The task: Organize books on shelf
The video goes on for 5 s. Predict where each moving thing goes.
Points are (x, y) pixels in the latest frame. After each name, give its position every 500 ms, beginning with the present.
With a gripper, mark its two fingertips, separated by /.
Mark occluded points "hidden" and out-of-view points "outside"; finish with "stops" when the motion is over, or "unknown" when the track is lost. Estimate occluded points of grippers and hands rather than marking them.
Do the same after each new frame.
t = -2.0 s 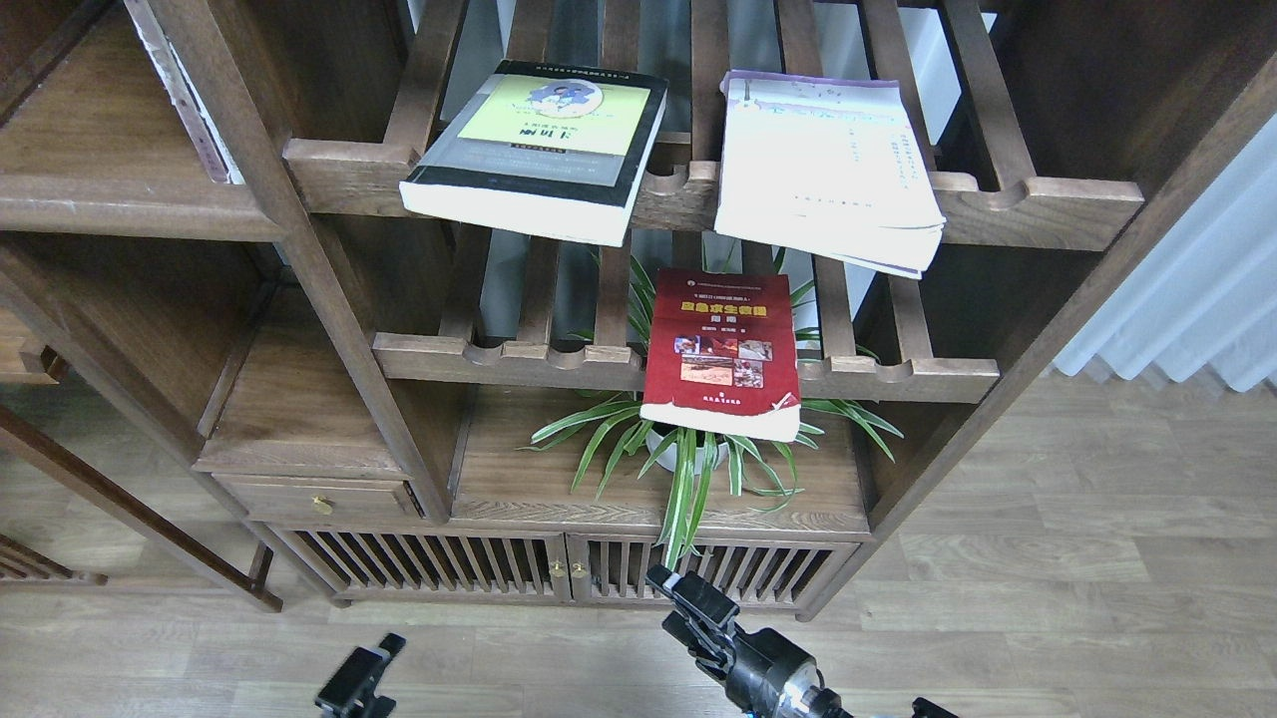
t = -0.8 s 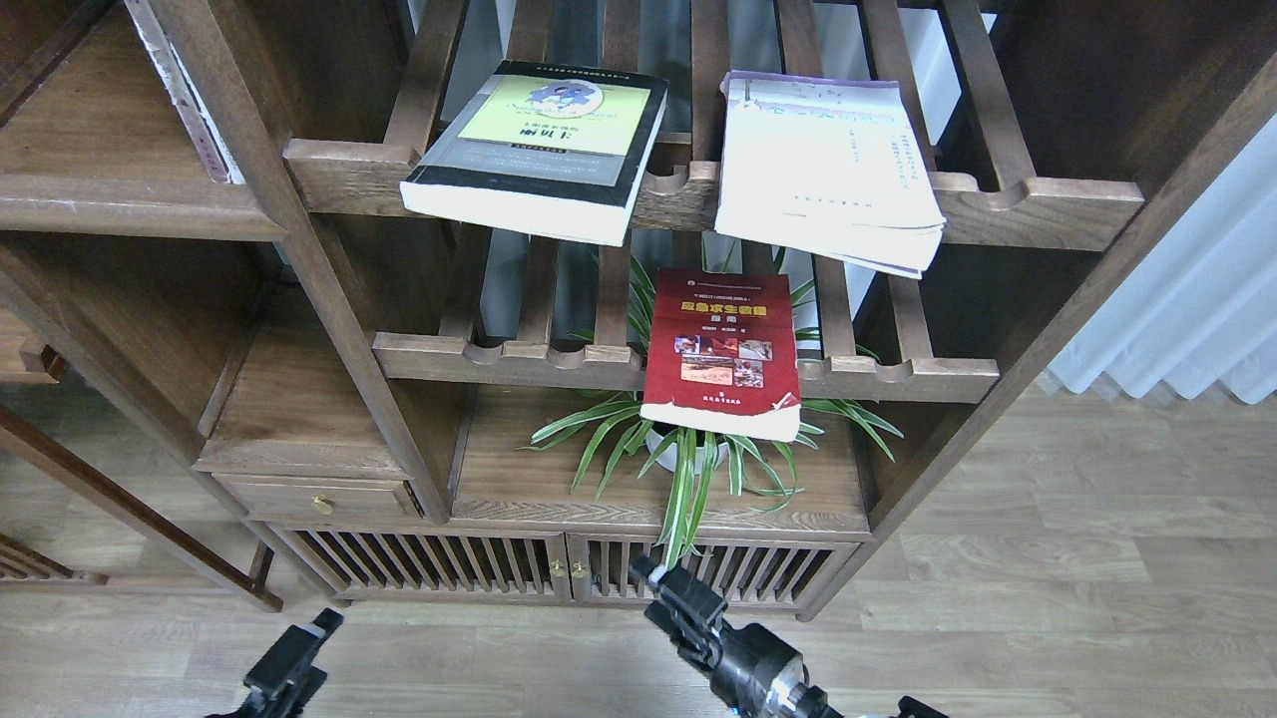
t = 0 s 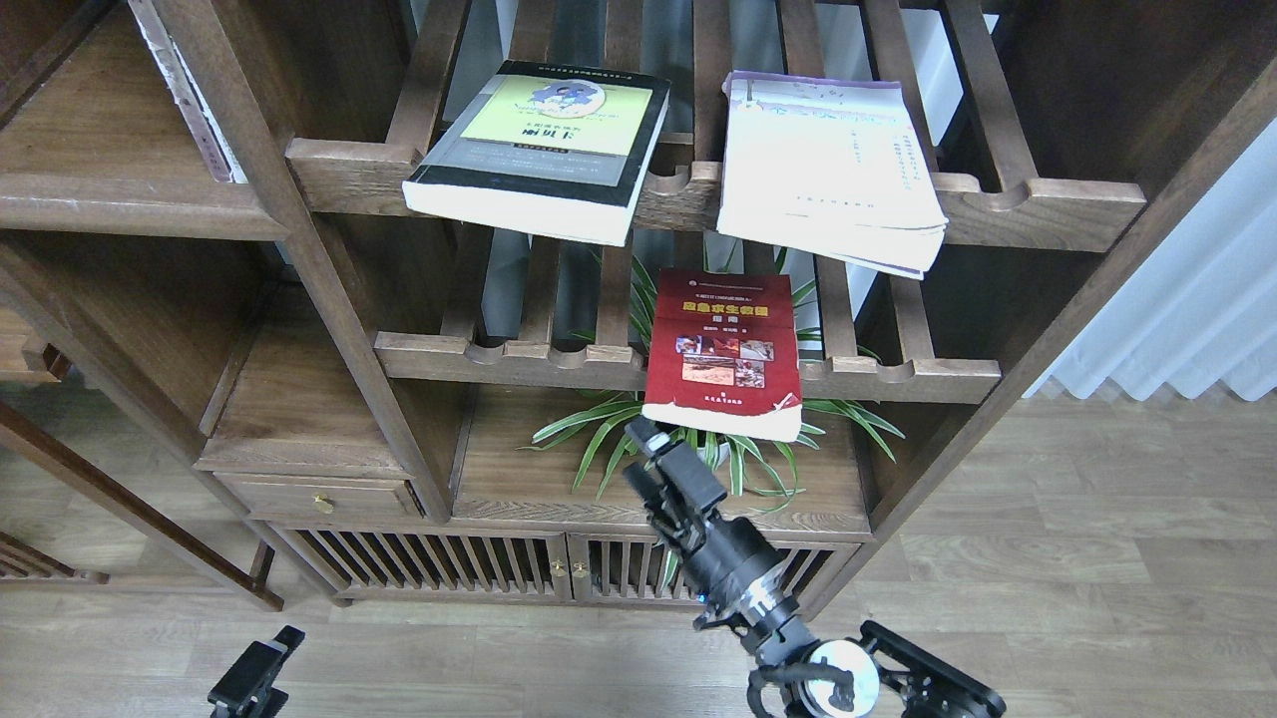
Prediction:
red book: (722, 353) (722, 353) (722, 341) (644, 457) (552, 590) (541, 619) (535, 649) (422, 608) (122, 402) (19, 162) (5, 30)
robot's left gripper: (269, 638)/(343, 678) (263, 635)/(338, 673) (258, 627)/(334, 664) (295, 631)/(368, 671) (400, 592)/(471, 640) (477, 613)/(530, 649) (525, 630)/(532, 635) (404, 578)/(411, 582) (58, 356)/(71, 362) outside outside
robot's right gripper: (670, 422)/(598, 469) (735, 390)/(683, 407) (736, 388)/(733, 389) (632, 511)/(628, 513) (599, 587)/(595, 590) (574, 637)/(570, 641) (566, 677)/(556, 689) (589, 654)/outside (603, 667)/outside (607, 675)/outside (608, 680)/outside

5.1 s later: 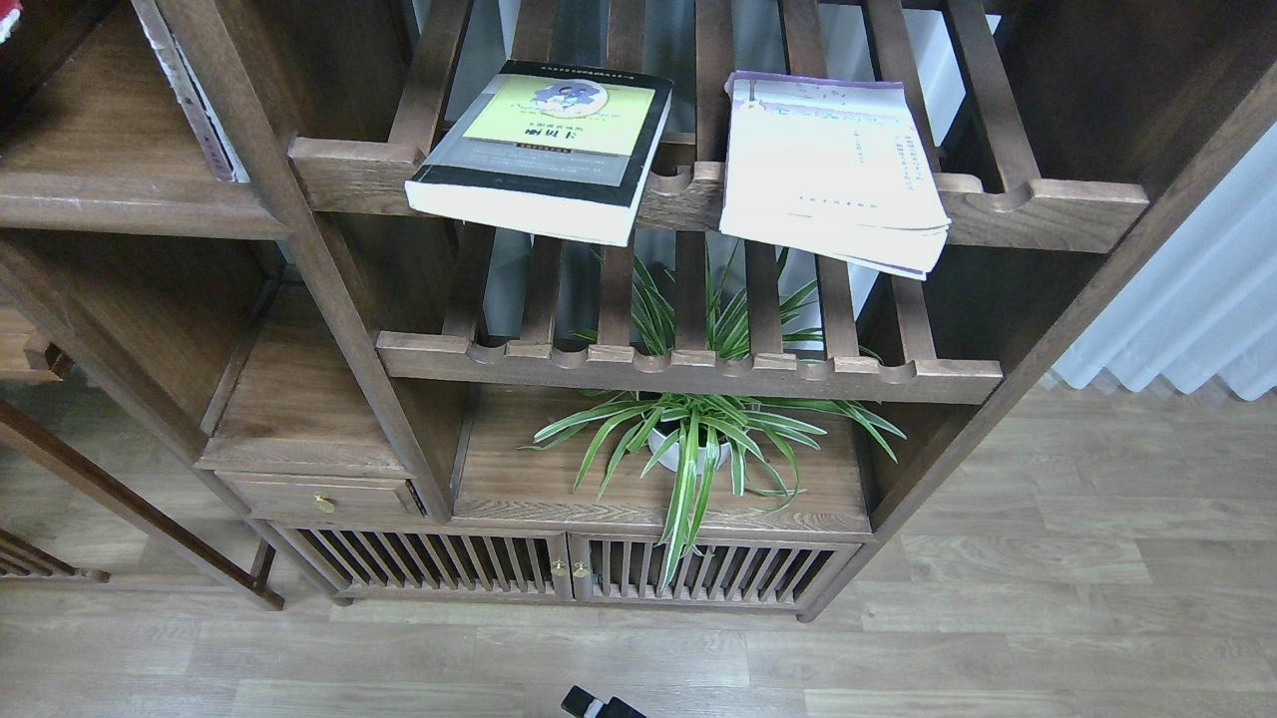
red book: (4, 12) (72, 42) (126, 75) (93, 91) (91, 104) stops
pale lavender book: (828, 172) (828, 172) (828, 172) (828, 172) (828, 172) (828, 172) (829, 172) (832, 172) (832, 172) (821, 193) (804, 224)
robot's left gripper: outside outside outside outside outside/(74, 362) outside/(91, 462) outside/(91, 468) outside/(90, 467) outside/(89, 468) outside/(78, 467) outside/(75, 467)
robot's right gripper: (608, 681)/outside (609, 679)/outside (624, 660)/outside (656, 611)/(593, 671) (706, 472)/(629, 511) (824, 329)/(737, 364) (892, 232)/(792, 277) (918, 191)/(813, 238) (909, 178)/(815, 221) (865, 203)/(803, 231) (829, 207)/(825, 209)

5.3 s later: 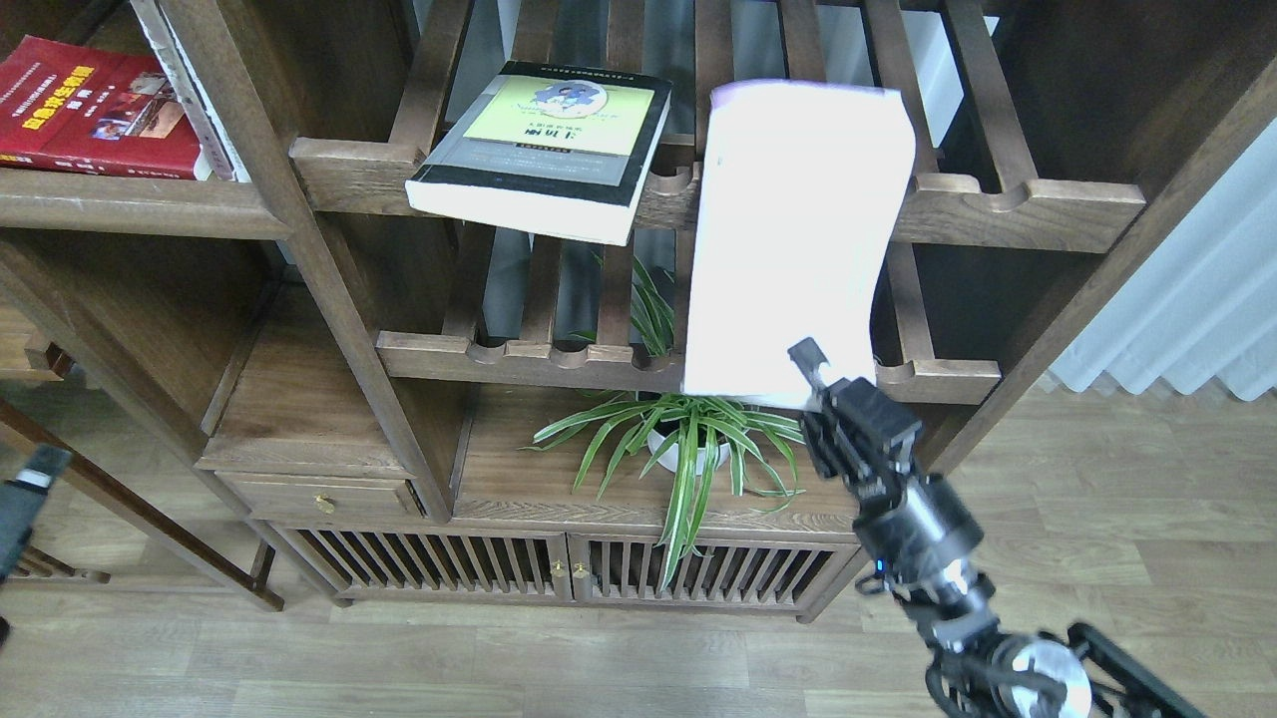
pale lavender book: (794, 243) (709, 426) (588, 577) (569, 607) (505, 592) (425, 562) (230, 410) (66, 229) hidden hidden (95, 76)
robot's left gripper: outside/(110, 484) (252, 516)/(339, 559) (452, 551)/(528, 600) (565, 581)/(573, 586) (530, 602)/(534, 605) (478, 618)/(481, 620) (171, 464)/(176, 466) outside outside outside outside
robot's right gripper: (789, 344)/(786, 346) (759, 514)/(756, 517) (615, 623)/(612, 627) (529, 690)/(526, 696) (568, 673)/(565, 679) (593, 628)/(557, 694) (637, 612)/(590, 698) (638, 620)/(591, 707) (642, 631)/(595, 716) (639, 630)/(592, 716) (646, 618)/(596, 701)

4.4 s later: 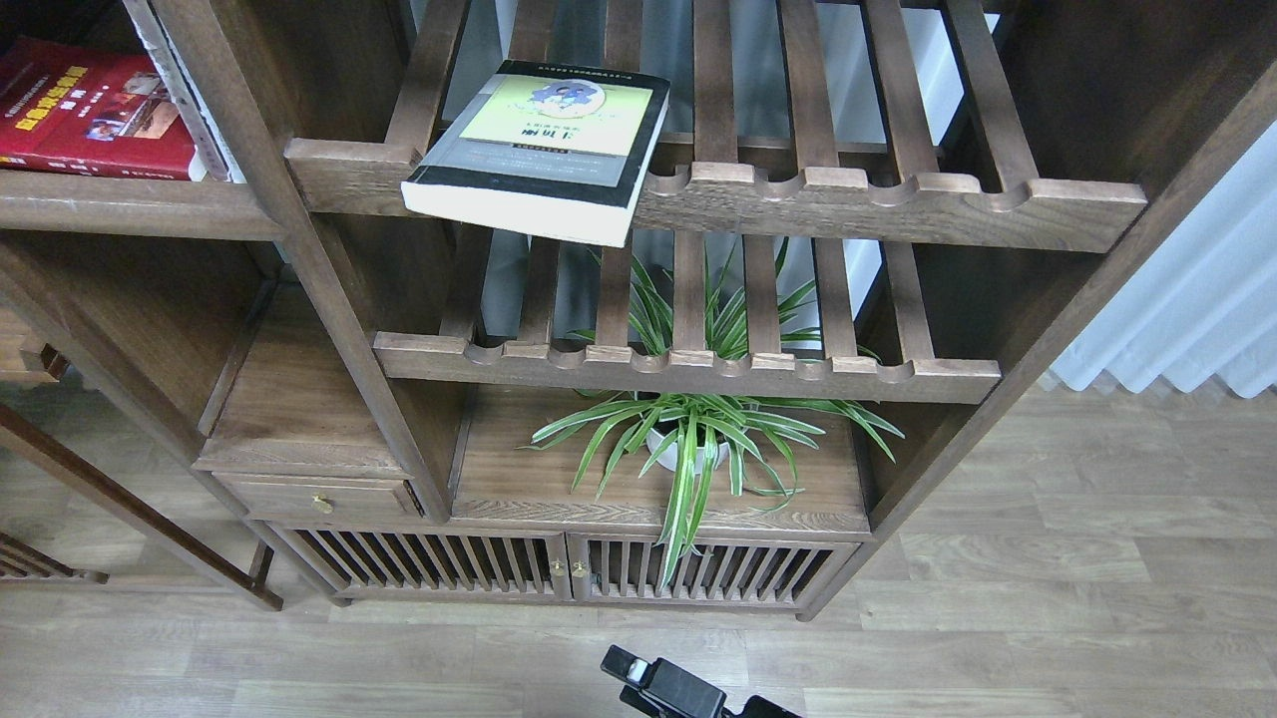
pale lavender book: hidden (98, 76) (80, 79) (90, 105) stops
black and green book: (541, 152) (541, 152) (541, 152) (541, 152) (541, 152) (541, 152) (541, 152) (549, 143) (562, 171) (583, 254) (591, 369)
robot's left gripper: outside outside outside outside/(105, 450) outside/(97, 493) outside/(98, 494) outside/(100, 489) outside/(98, 486) outside/(103, 495) (131, 482)/(234, 520) (320, 500)/(404, 542)
robot's right gripper: (639, 630)/(592, 716) (646, 619)/(597, 703) (642, 595)/(589, 674) (600, 420)/(521, 496) (555, 291)/(466, 380) (523, 237)/(439, 325) (530, 161)/(448, 247) (538, 138)/(489, 186) (485, 205)/(483, 208) (538, 355)/(535, 359) (617, 521)/(615, 526)

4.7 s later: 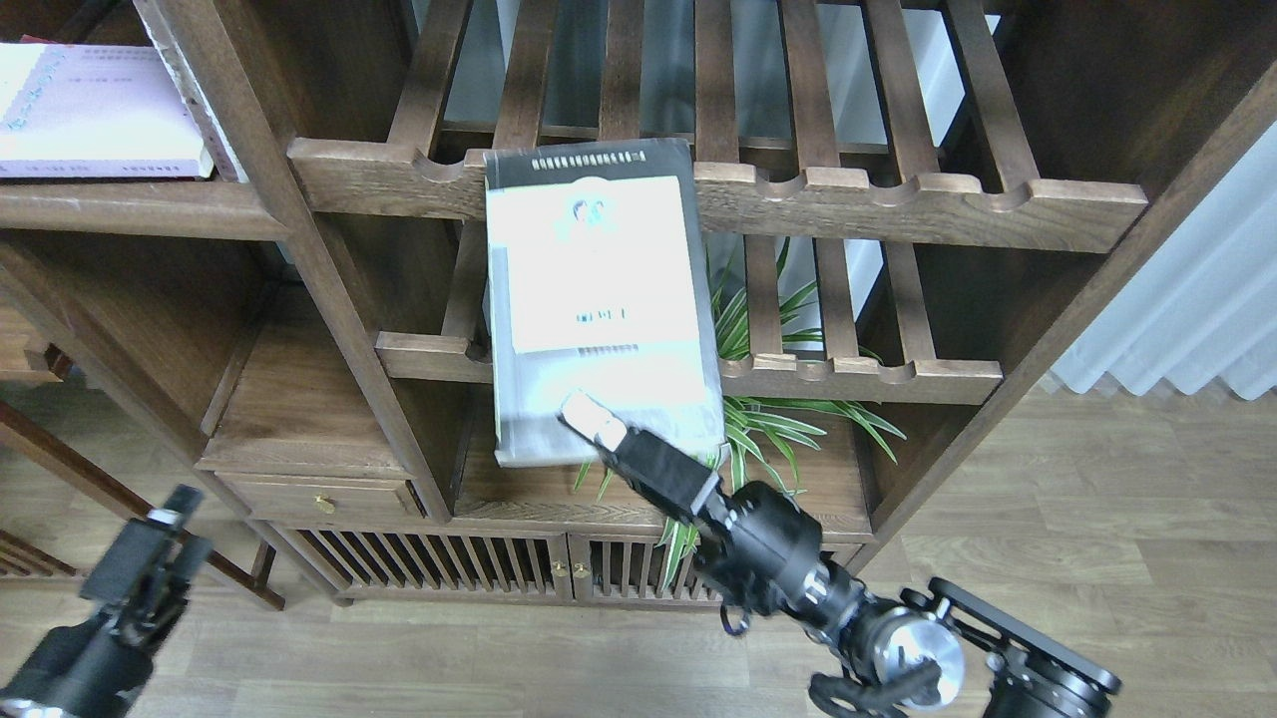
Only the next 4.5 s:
black and green book: (603, 303) (581, 426) (560, 549) (548, 579) (206, 422) (80, 343) hidden (60, 14) (98, 50) (97, 66)
robot's left gripper: (232, 494)/(322, 535) (380, 499)/(461, 546) (509, 513)/(558, 550) (544, 540)/(549, 544) (259, 427)/(265, 431) outside outside outside outside outside
robot's right gripper: (580, 458)/(577, 462) (603, 575)/(601, 581) (554, 647)/(552, 654) (572, 614)/(545, 713) (611, 598)/(579, 703) (612, 606)/(580, 711) (616, 630)/outside (606, 631)/outside (609, 621)/outside (607, 591)/(563, 689)

